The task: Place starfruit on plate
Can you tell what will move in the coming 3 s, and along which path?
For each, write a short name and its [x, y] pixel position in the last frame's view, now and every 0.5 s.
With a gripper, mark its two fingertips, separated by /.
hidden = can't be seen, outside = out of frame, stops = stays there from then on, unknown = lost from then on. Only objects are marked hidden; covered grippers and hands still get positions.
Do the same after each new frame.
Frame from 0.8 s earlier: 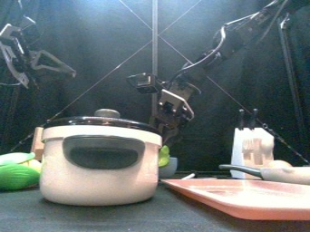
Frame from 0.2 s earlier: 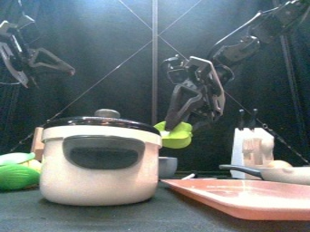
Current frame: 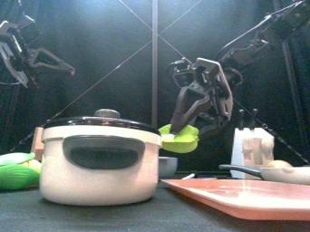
green starfruit: [176, 139] [191, 117] [199, 96] [210, 112] [222, 128] [231, 142] [237, 156]
right gripper: [173, 133]/[195, 135] [187, 109]/[212, 119] [194, 90]/[216, 98] [202, 107]/[229, 114] [209, 124]/[242, 131] [215, 140]/[252, 146] [220, 157]/[258, 160]

